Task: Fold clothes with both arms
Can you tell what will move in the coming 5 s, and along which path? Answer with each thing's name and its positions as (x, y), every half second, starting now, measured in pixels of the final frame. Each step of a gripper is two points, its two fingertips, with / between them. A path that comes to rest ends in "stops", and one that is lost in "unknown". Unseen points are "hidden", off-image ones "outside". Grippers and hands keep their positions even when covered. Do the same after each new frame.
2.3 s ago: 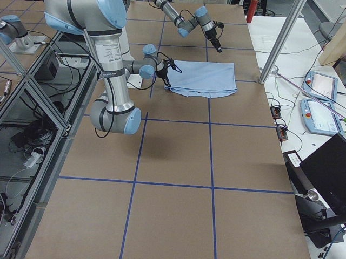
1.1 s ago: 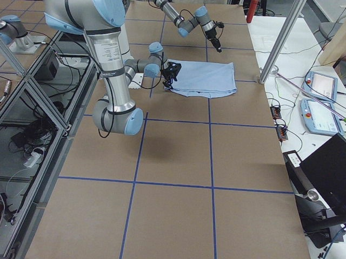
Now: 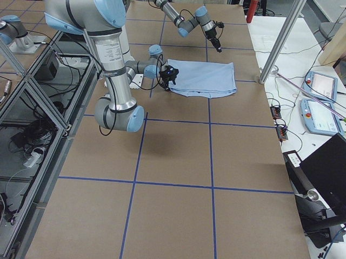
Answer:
light blue garment: (202, 79) (202, 79) (202, 79) (202, 79) (201, 79) (201, 79) (201, 79) (200, 79) (200, 78) (194, 77) (184, 73)
robot's left gripper: (219, 52)/(220, 53) (218, 52)/(220, 53) (218, 52)/(220, 53) (213, 50)/(215, 50) (188, 52)/(190, 51) (173, 57)/(175, 58) (168, 61)/(170, 61) (167, 62)/(168, 63) (167, 62)/(167, 62) (162, 53)/(162, 53) (157, 43)/(157, 43)
robot's right gripper: (175, 85)/(169, 90) (172, 89)/(172, 89) (172, 87)/(172, 88) (172, 86)/(171, 87) (171, 86)/(171, 87) (171, 86)/(170, 86) (171, 86)/(170, 87) (171, 86)/(170, 87) (171, 86)/(170, 87) (166, 82)/(166, 82) (163, 73)/(162, 74)

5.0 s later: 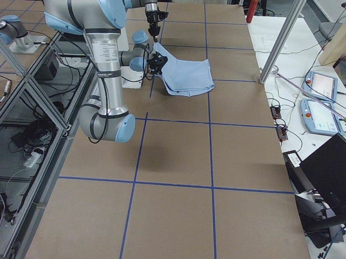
light blue garment: (184, 73) (188, 74) (192, 74) (195, 74) (198, 74) stops
robot's left gripper: (157, 43)/(157, 43) (172, 41)/(172, 41) (185, 47)/(185, 47) (198, 51)/(198, 51) (217, 51)/(218, 51) (215, 46)/(218, 46) (215, 34)/(214, 37) (219, 7)/(216, 11) outside outside outside
robot's right gripper: (162, 74)/(161, 75) (182, 71)/(182, 72) (196, 74)/(196, 74) (205, 81)/(205, 81) (224, 78)/(219, 85) (222, 78)/(216, 88) (222, 101)/(220, 113) (229, 135)/(233, 150) (223, 154)/(228, 172) (219, 158)/(224, 175) (217, 162)/(221, 180)

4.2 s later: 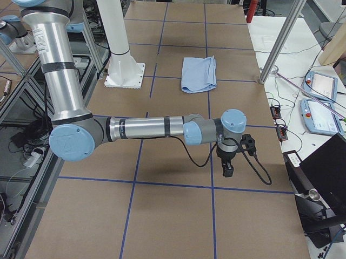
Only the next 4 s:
robot's right gripper: (220, 157)/(225, 175) (219, 160)/(223, 177) (215, 163)/(219, 181) (213, 163)/(216, 181) (209, 162)/(212, 181) (202, 161)/(205, 179) (199, 162)/(202, 180) stops

